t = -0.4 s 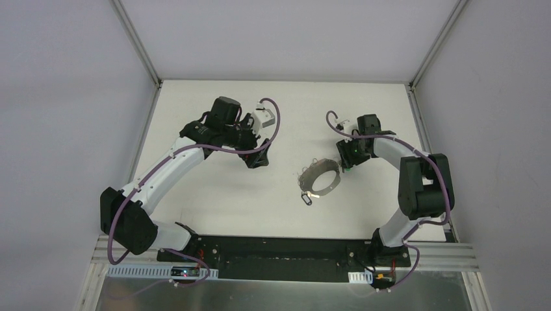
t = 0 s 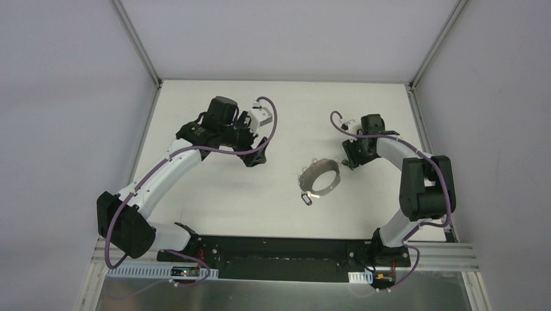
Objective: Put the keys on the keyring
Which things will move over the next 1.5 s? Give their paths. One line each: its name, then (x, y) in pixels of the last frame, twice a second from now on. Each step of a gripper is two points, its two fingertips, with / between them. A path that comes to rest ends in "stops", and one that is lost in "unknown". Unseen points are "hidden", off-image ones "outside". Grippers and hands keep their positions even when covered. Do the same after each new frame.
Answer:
robot's left gripper: (254, 142)/(266, 159) (236, 131)/(255, 147) (215, 117)/(239, 129) (218, 122)/(241, 131)
robot's right gripper: (351, 165)/(360, 162) (355, 150)/(373, 144) (353, 128)/(377, 126) (352, 123)/(375, 121)

